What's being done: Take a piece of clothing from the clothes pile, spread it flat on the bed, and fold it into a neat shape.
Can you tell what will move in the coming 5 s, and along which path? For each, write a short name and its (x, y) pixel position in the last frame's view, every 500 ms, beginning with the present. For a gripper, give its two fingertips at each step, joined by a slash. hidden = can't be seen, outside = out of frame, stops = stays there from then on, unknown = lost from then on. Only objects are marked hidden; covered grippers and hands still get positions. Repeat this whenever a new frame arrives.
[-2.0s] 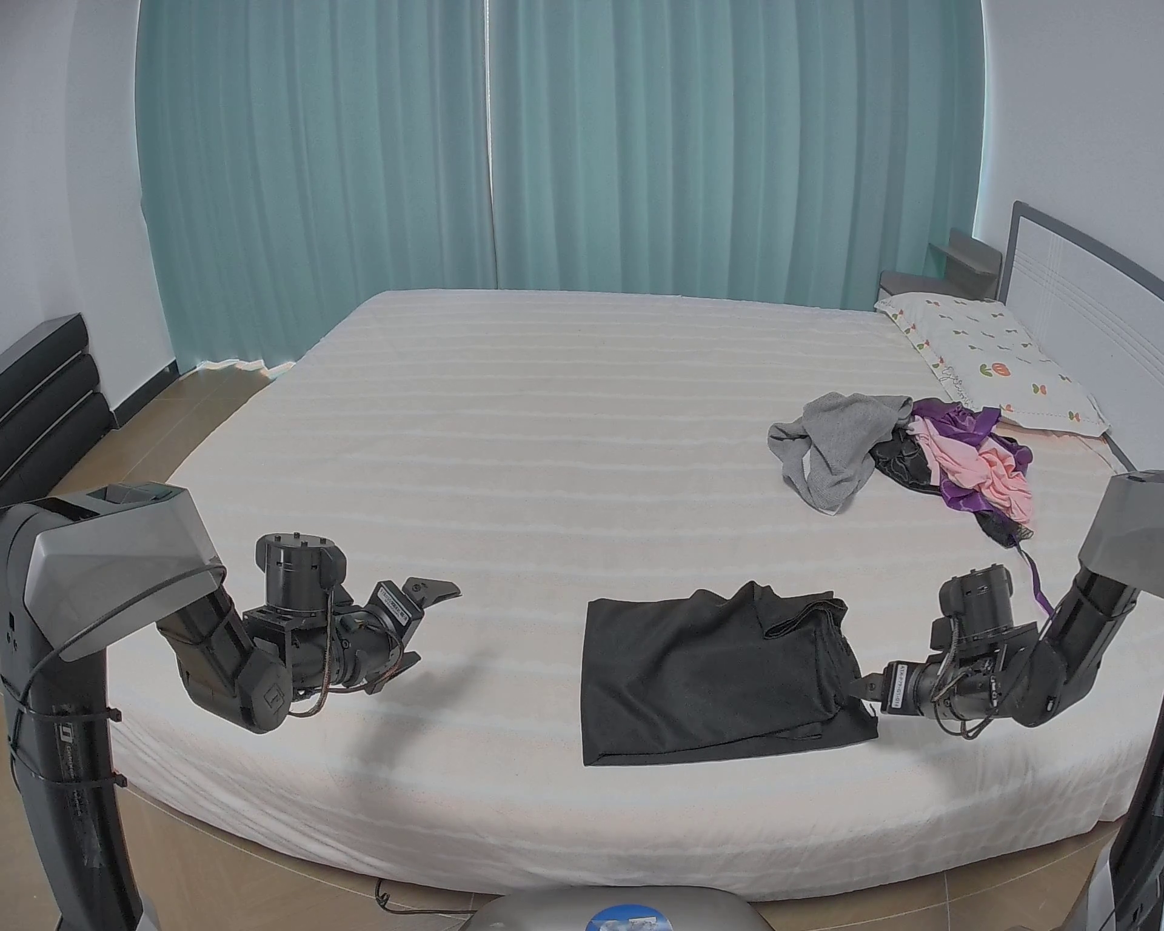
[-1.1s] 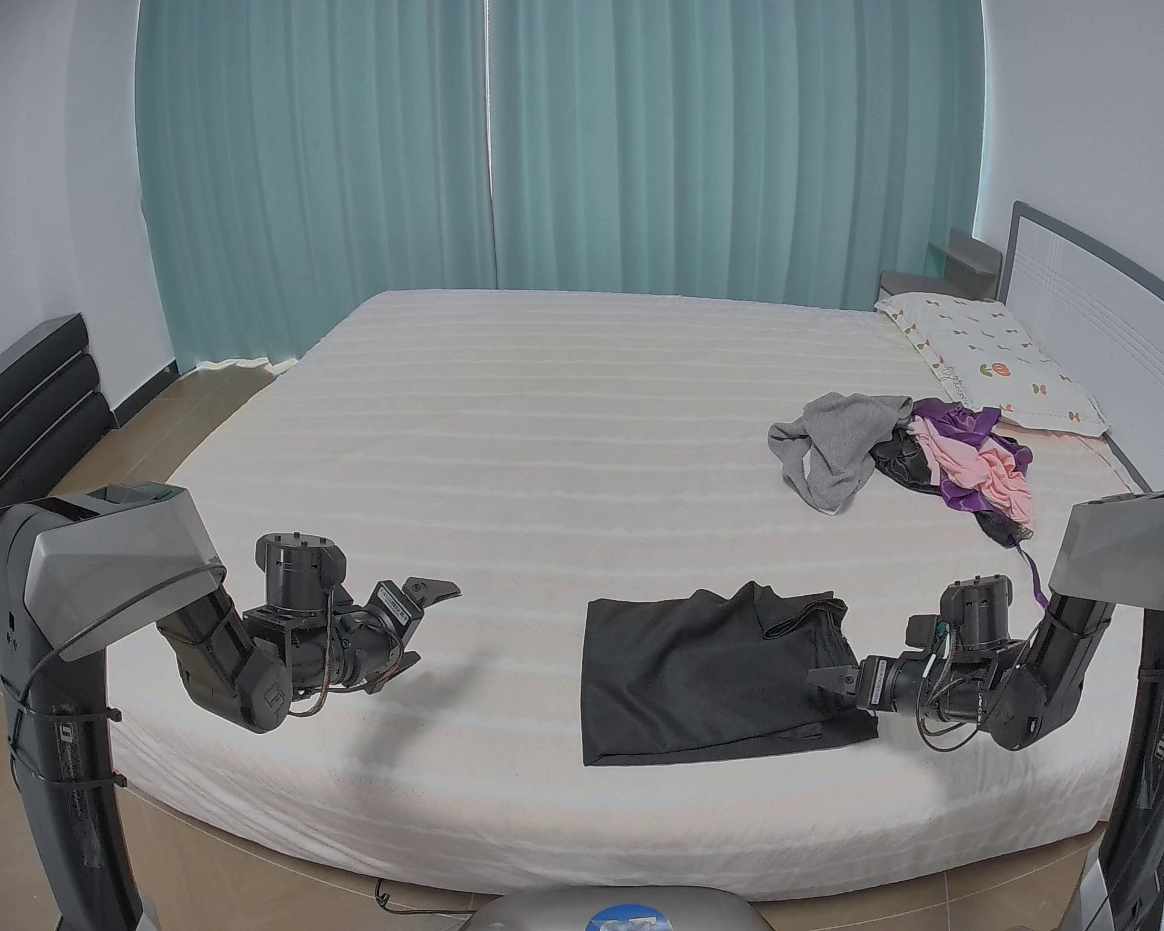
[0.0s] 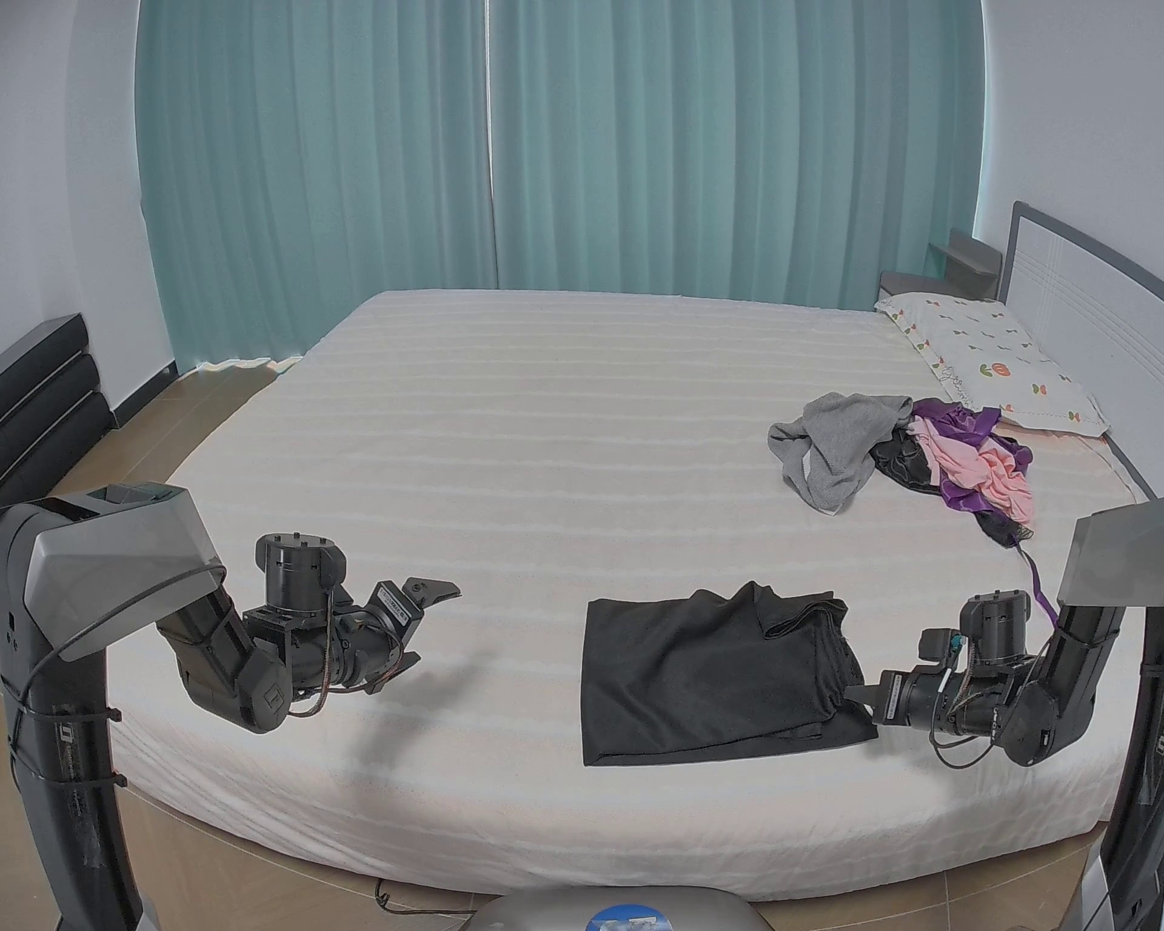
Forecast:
robot's right gripper: (848, 694)/(851, 695) (871, 704)/(874, 704) (888, 713)/(890, 713) (859, 692)/(910, 694) (776, 638)/(826, 664) (749, 642)/(802, 668) (808, 580)/(855, 613) (822, 578)/(865, 611) (806, 584)/(851, 616) (808, 584)/(852, 615) (831, 601)/(838, 605)

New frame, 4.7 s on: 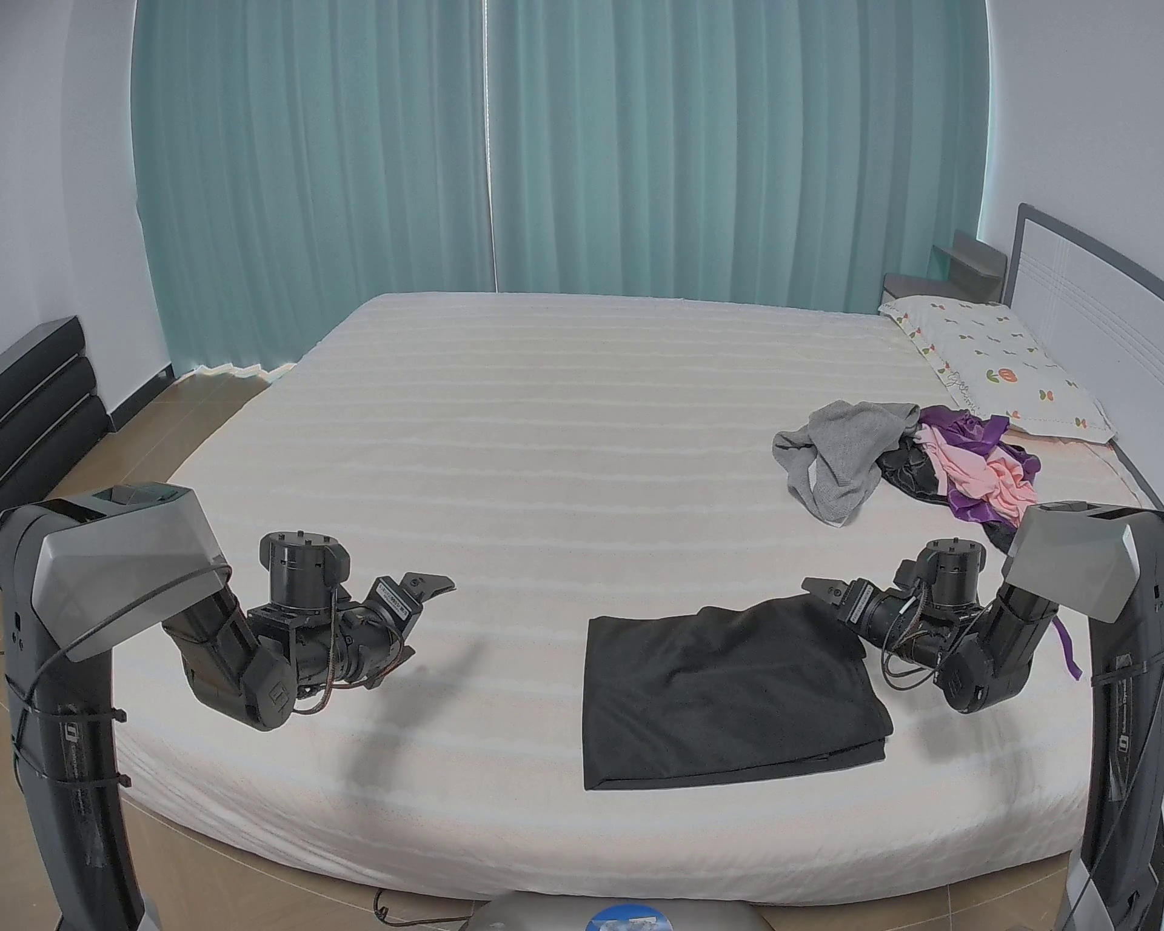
robot's left gripper: (412, 650)/(450, 587) (414, 653)/(454, 592) (461, 655)/(512, 602) (552, 645)/(612, 599) (580, 658)/(644, 620) (583, 651)/(647, 614) (603, 623)/(607, 620) (590, 611)/(593, 608) (566, 630)/(617, 587) (529, 654)/(580, 597) (479, 673)/(521, 606)
robot's right gripper: (806, 586)/(851, 618) (842, 599)/(845, 601) (862, 603)/(864, 605) (859, 612)/(861, 614) (849, 613)/(851, 615) (841, 615)/(843, 618) (844, 613)/(846, 615) (854, 604)/(856, 606) (842, 600)/(863, 622) (847, 617)/(882, 658) (845, 658)/(883, 691)

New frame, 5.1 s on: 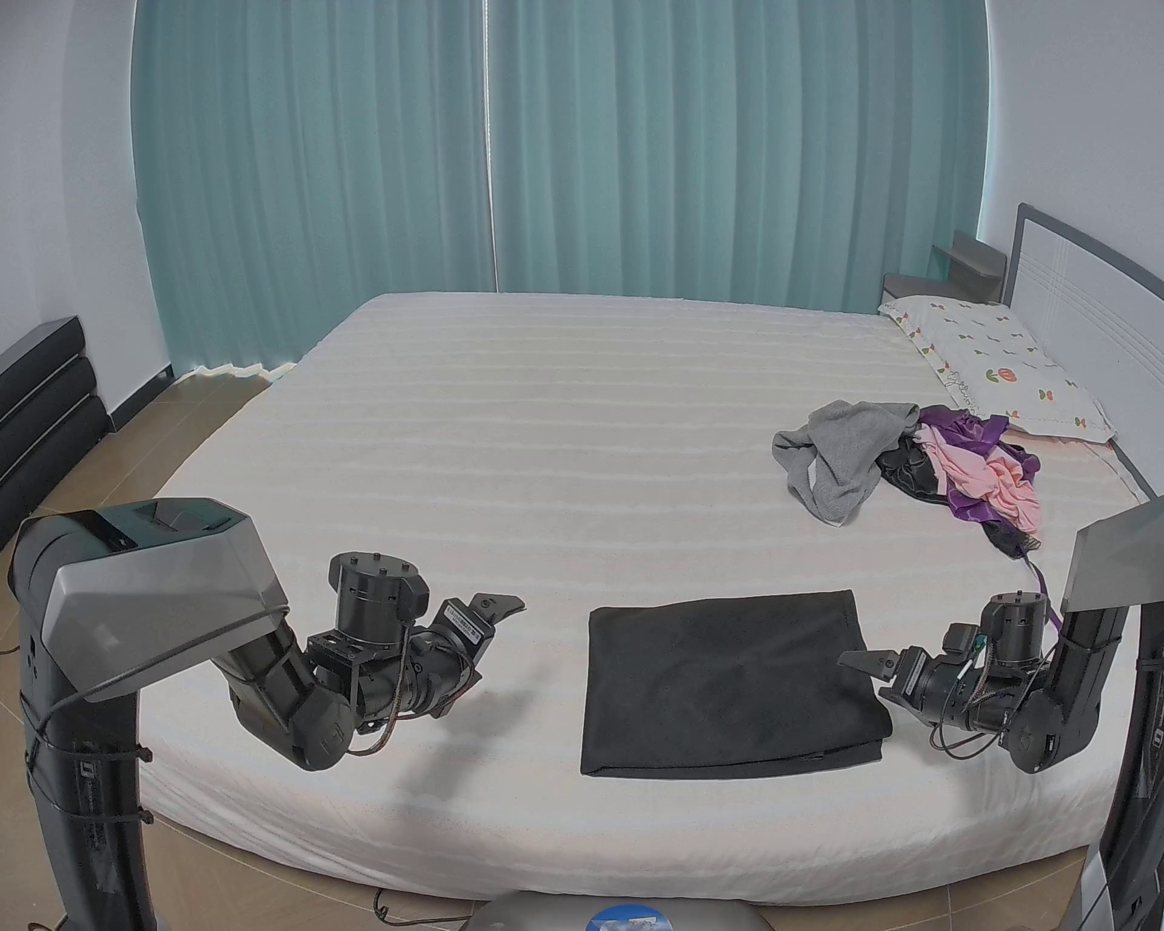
robot's right gripper: (843, 661)/(882, 693) (842, 676)/(883, 704) (870, 709)/(876, 712) (890, 718)/(892, 718) (880, 715)/(906, 721) (847, 614)/(888, 640) (807, 585)/(847, 615) (837, 598)/(840, 600) (847, 595)/(850, 597) (833, 590)/(871, 623) (875, 592)/(899, 648)

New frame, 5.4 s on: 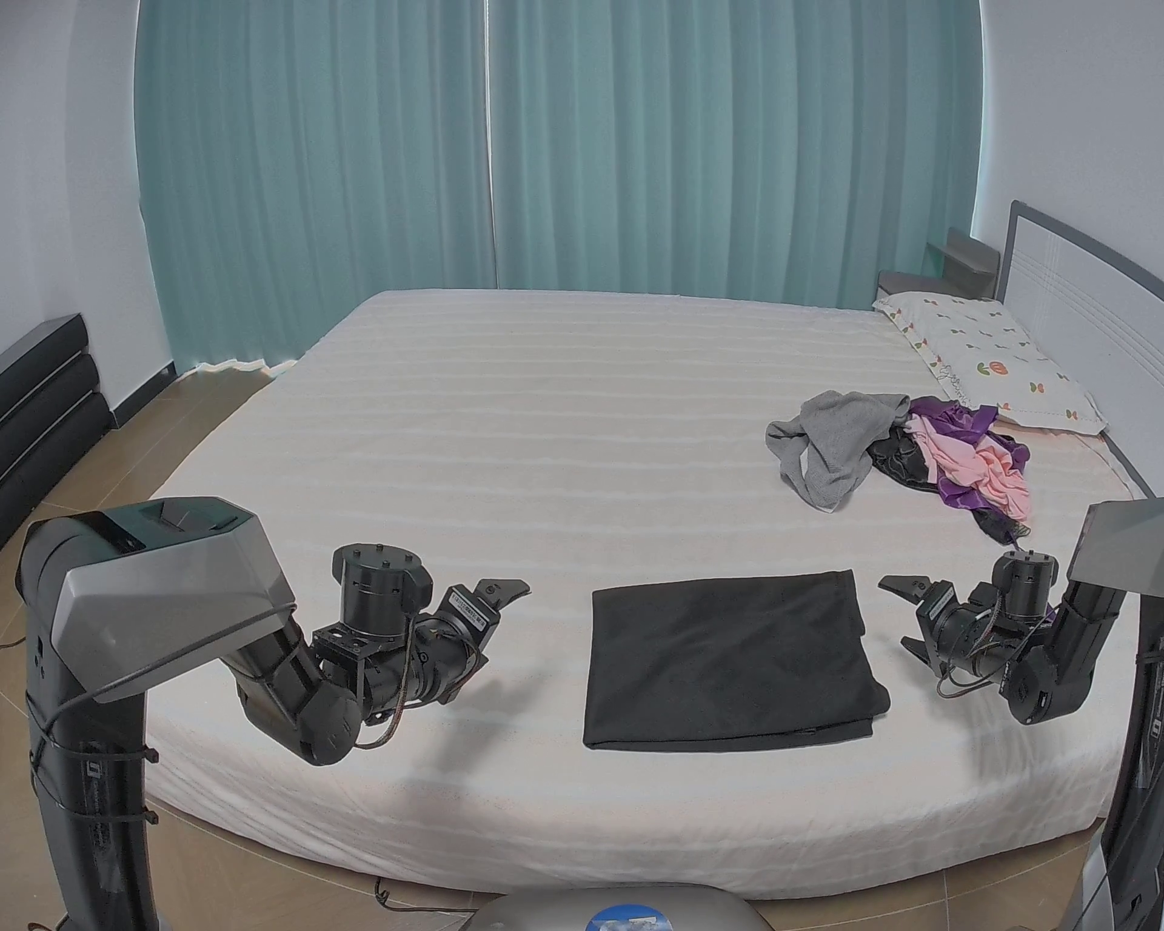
black folded garment: (733, 664) (708, 668) (680, 674) (669, 676) (669, 676) (666, 677) (662, 678) (661, 678) (658, 678) (649, 676) (640, 675)
robot's left gripper: (483, 658)/(524, 591) (484, 656)/(528, 594) (491, 647)/(552, 609) (512, 662)/(574, 629) (521, 665)/(573, 639) (539, 654)/(544, 652) (529, 651)/(534, 648) (526, 650)/(531, 647) (518, 648)/(522, 645) (502, 647)/(507, 643) (496, 646)/(500, 643)
robot's right gripper: (882, 587)/(904, 643) (877, 597)/(899, 651) (875, 601)/(898, 655) stops

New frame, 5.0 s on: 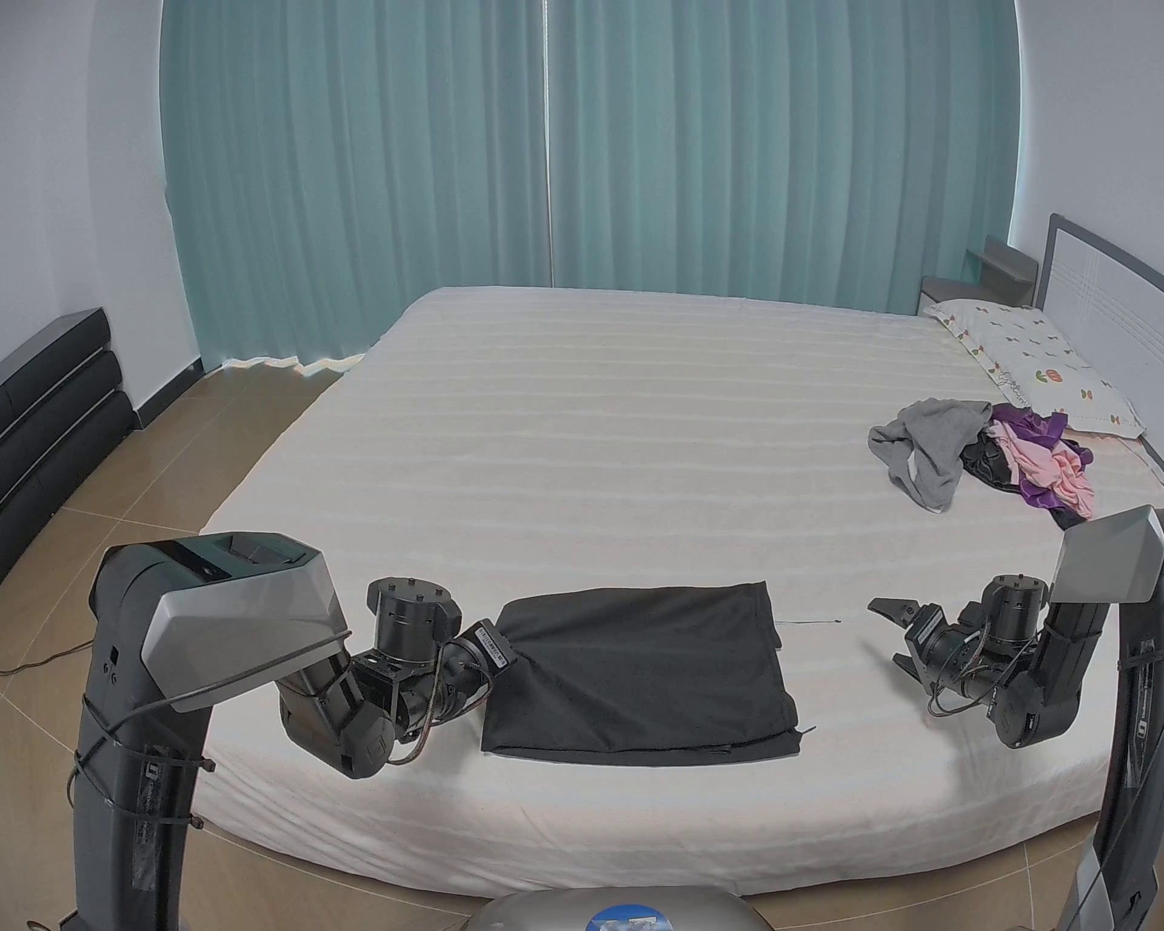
robot's left gripper: (496, 646)/(500, 643) (492, 649)/(496, 646) (471, 670)/(522, 628) (441, 656)/(487, 599) (327, 588)/(370, 521) (165, 497)/(224, 438) (33, 568)/(88, 547) outside/(10, 659) outside outside/(10, 720) (41, 760)/(124, 808)
robot's right gripper: (872, 608)/(896, 659) (872, 609)/(895, 660) (872, 609)/(895, 660) (868, 615)/(894, 665) (909, 582)/(943, 627) (1016, 518)/(1049, 552) (1075, 595)/(1109, 601) (1072, 795)/(1118, 732) (1143, 758)/outside (1121, 755)/outside (1114, 760)/outside

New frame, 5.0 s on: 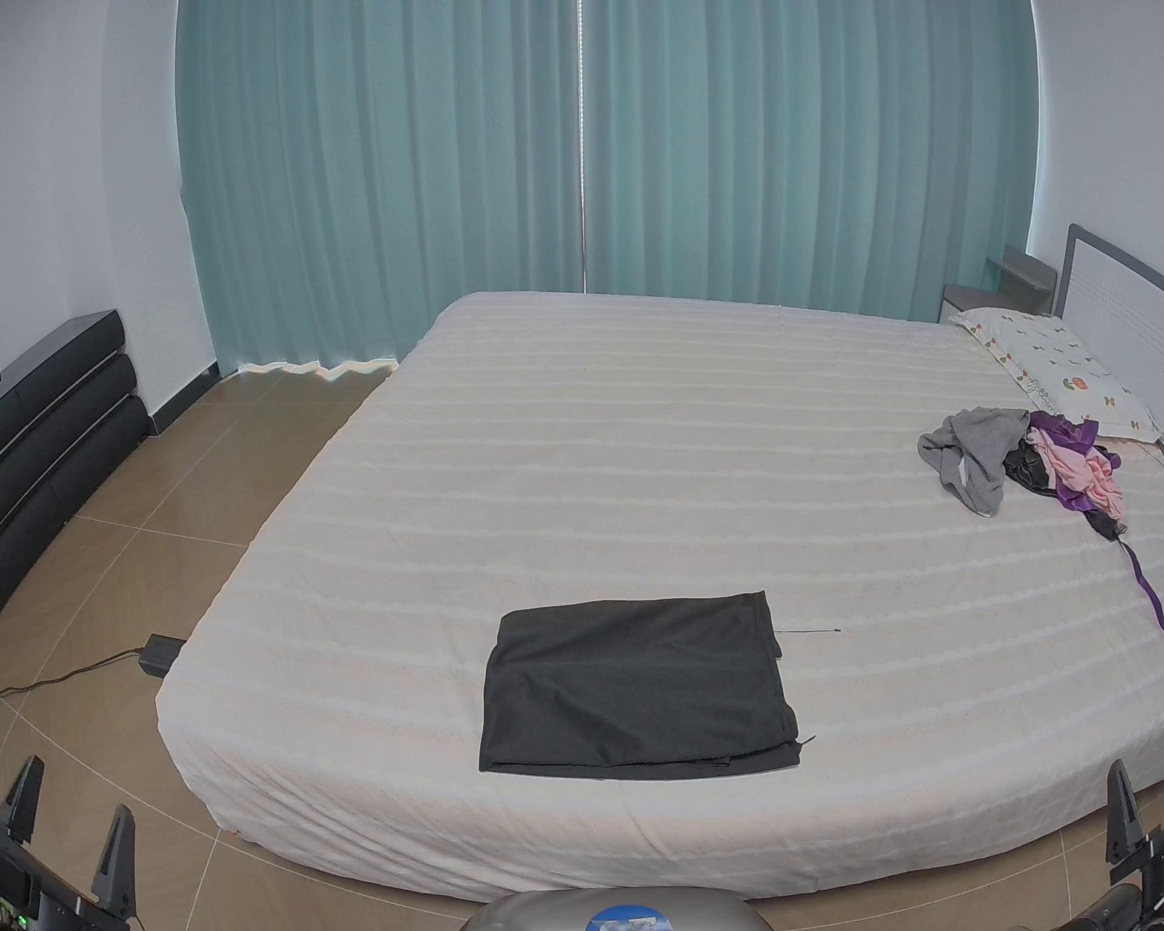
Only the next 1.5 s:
robot's left gripper: (41, 760)/(124, 808) (66, 770)/(150, 833) (60, 770)/(132, 816) (66, 770)/(149, 832)
robot's right gripper: (1114, 760)/outside (1102, 774)/outside (1101, 774)/outside (1093, 783)/(1154, 740)

